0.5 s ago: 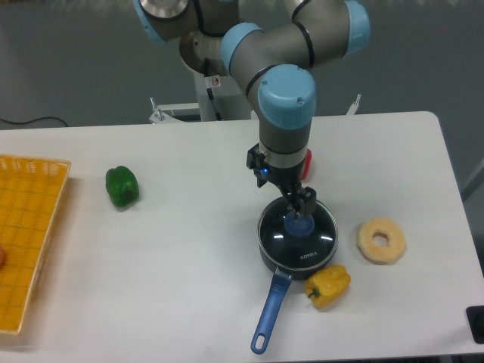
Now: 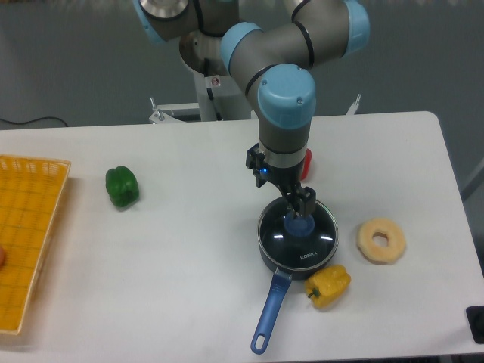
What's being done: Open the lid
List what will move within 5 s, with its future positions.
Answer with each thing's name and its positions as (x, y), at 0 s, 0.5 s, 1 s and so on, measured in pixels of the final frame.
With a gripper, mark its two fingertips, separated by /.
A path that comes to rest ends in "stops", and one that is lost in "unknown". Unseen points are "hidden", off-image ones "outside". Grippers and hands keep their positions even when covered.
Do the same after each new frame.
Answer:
gripper: (295, 214)/(263, 185) (290, 214)/(258, 187) (285, 217)/(247, 196) (304, 218)/(263, 204) (322, 226)/(279, 215) (323, 232)/(281, 221) (325, 231)/(283, 221) (325, 231)/(283, 222) (324, 230)/(282, 221) (325, 228)/(284, 219) (321, 230)/(279, 222)

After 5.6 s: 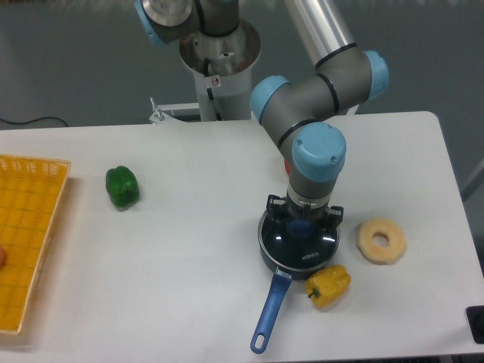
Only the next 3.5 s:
glass lid with blue knob: (299, 234) (299, 232) (286, 230) (258, 232) (227, 240) (208, 247) (197, 249) (194, 247)
gripper: (315, 230)/(285, 225) (313, 229)/(289, 225) (302, 224)/(278, 219) (273, 226)/(248, 220) (237, 233)/(212, 228) (222, 241)/(197, 236) (207, 244)/(182, 239) unknown

